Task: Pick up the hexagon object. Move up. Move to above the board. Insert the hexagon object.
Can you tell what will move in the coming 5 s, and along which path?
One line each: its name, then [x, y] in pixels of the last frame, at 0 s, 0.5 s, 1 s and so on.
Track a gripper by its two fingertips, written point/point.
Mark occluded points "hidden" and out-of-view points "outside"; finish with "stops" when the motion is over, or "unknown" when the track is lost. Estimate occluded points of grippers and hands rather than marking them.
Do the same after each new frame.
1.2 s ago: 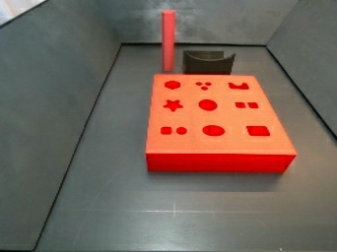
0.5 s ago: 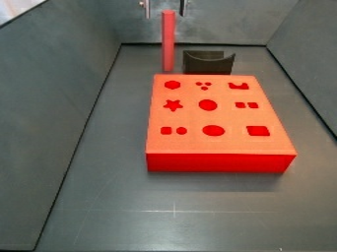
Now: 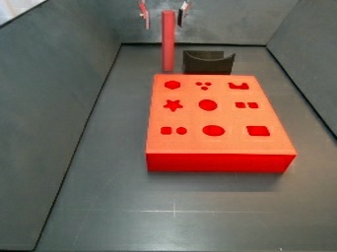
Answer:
red hexagonal peg: [168, 41] [165, 41] [164, 41] [167, 32] [167, 15] [166, 1] [165, 0] [162, 0] [161, 0] [163, 0] [162, 6]
gripper: [180, 27]/[150, 29] [172, 28]/[159, 29] [172, 28]/[159, 29] [175, 26]/[162, 27] [175, 1]/[160, 2] outside outside outside outside outside outside

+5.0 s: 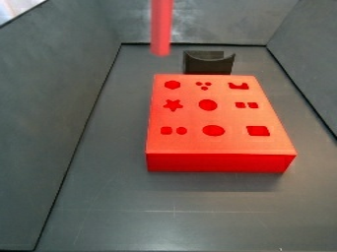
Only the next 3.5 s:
red hexagonal peg: [162, 6] [184, 33] [182, 34] [178, 44] [174, 46] [173, 46] [174, 57] [175, 64]
gripper: outside [200, 6]/[176, 4] [197, 15]/[176, 13] [192, 29]/[172, 28] [188, 31]/[168, 30] [186, 33]/[167, 32] [188, 42]/[167, 42] [186, 62]/[167, 62]

